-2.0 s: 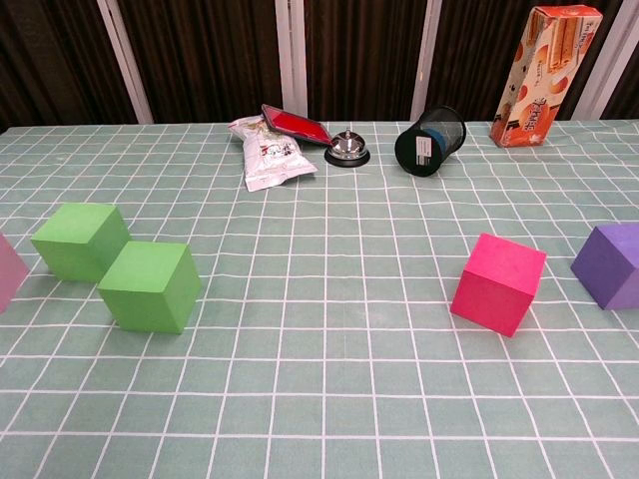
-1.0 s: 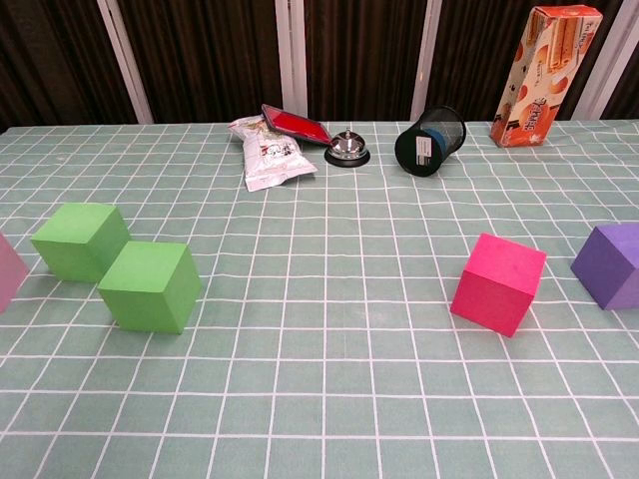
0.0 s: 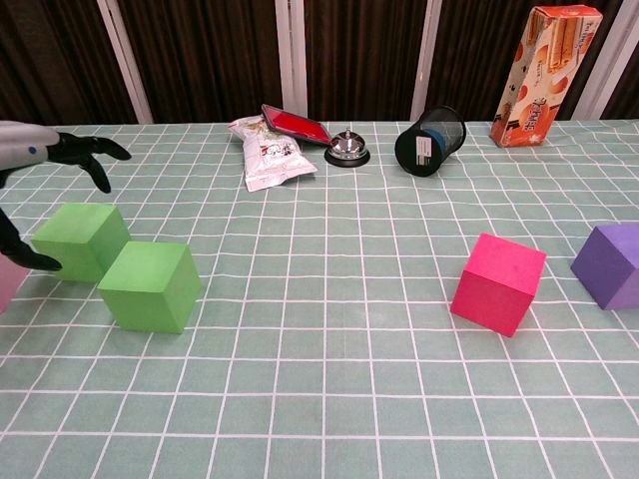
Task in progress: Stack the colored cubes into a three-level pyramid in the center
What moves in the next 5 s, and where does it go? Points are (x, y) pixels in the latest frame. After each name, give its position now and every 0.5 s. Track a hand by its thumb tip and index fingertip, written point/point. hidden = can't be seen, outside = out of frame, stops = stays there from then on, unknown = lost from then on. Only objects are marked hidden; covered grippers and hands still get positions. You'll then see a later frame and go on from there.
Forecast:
green cube: (151, 286) (151, 286) (151, 286) (163, 282) (219, 226) (289, 208) (325, 213) (333, 213) stops
left robot hand: (59, 266)/(129, 158) (110, 289)/(181, 185) (132, 300)/(199, 201) (149, 299)/(210, 201) (210, 241)/(254, 144) (288, 218)/(313, 133) (324, 223)/(345, 140) (331, 224)/(355, 143) (322, 222)/(348, 140) (318, 202)/(347, 114) (108, 180)/(132, 60)

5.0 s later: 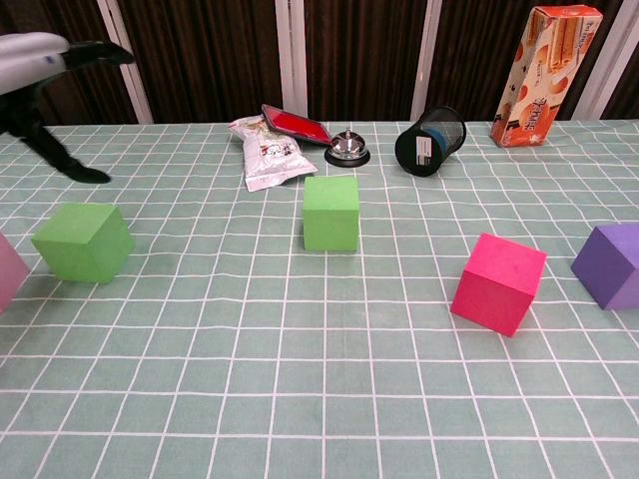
red cube: (498, 283) (498, 283) (498, 283) (498, 283) (498, 283) (507, 276) (511, 266) (510, 261) (499, 237) (477, 213) (450, 213)
right robot hand: outside outside (587, 224)/(553, 126) (489, 263)/(467, 172) (495, 280)/(476, 191) (516, 282)/(497, 197) (526, 274)/(504, 193) (524, 269)/(500, 191) (513, 242)/(489, 167) (490, 216)/(468, 145) (461, 214)/(443, 148)

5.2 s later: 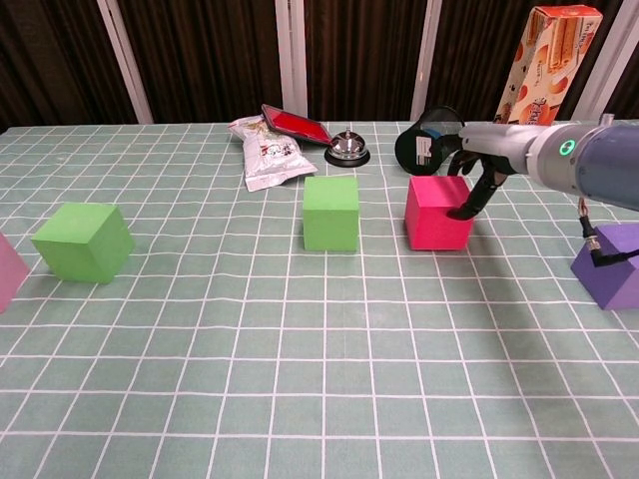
red cube: (439, 213) (421, 210) (406, 215) (403, 212) (402, 214) stops
right robot hand: (449, 214)/(432, 149) (431, 211)/(413, 145) (414, 216)/(401, 151) (412, 215)/(398, 150) (408, 217)/(394, 151) (405, 218)/(392, 152) (403, 218)/(391, 152) (403, 219)/(390, 152) (408, 218)/(393, 151) (425, 223)/(410, 155) (436, 231)/(422, 163)

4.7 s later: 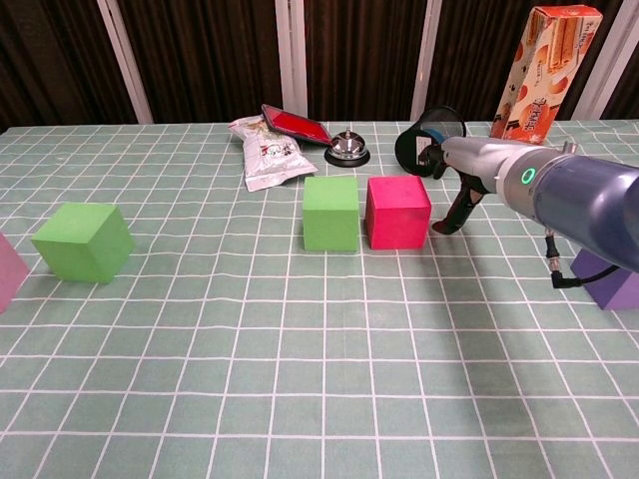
right robot hand: (434, 227)/(419, 159) (437, 235)/(423, 167) (428, 242)/(414, 173) (422, 245)/(409, 175) (417, 248)/(403, 177) (414, 249)/(400, 177) (414, 246)/(400, 175) (422, 239)/(406, 167) (480, 218)/(458, 141) (565, 230)/(534, 149) (628, 260)/(591, 177)

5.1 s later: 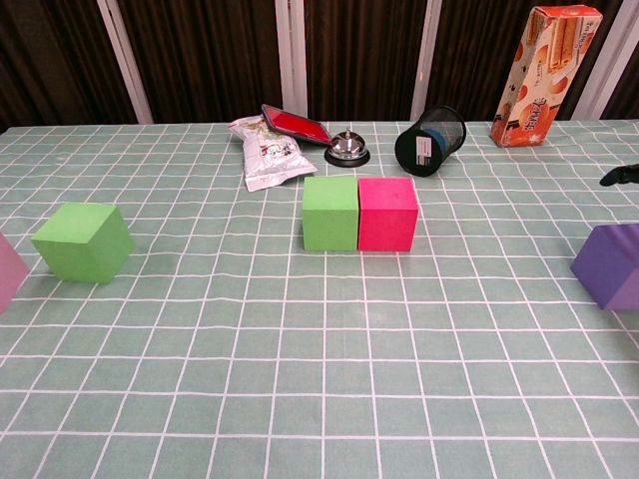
purple cube: (619, 265) (619, 265) (619, 265) (608, 258) (601, 257) (595, 259) (593, 257) (589, 253) (575, 240) (536, 219) (493, 206)
right robot hand: (637, 266)/(602, 183) (637, 283)/(615, 199) (637, 289)/(621, 208) (637, 268)/(603, 196) (635, 269)/(600, 195) (627, 278)/(584, 204) (618, 271)/(576, 198) (609, 271)/(566, 198) (585, 254)/(552, 180) (538, 230)/(520, 162) (485, 214)/(481, 153)

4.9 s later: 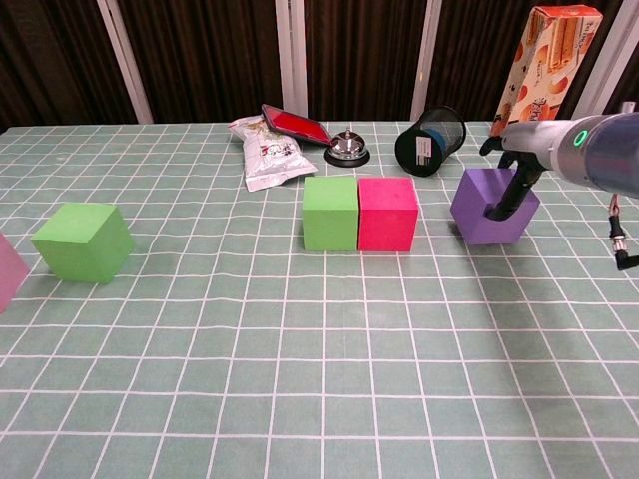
purple cube: (494, 206) (487, 208) (480, 213) (476, 213) (479, 215) (475, 216) (464, 213) (457, 217) (454, 215) stops
right robot hand: (487, 214)/(481, 152) (477, 215)/(477, 156) (470, 221)/(470, 162) (473, 228)/(463, 166) (479, 221)/(468, 159) (475, 216)/(464, 154) (464, 214)/(454, 150) (453, 217)/(444, 154) (448, 216)/(441, 153) (445, 216)/(438, 153) (442, 216)/(436, 154)

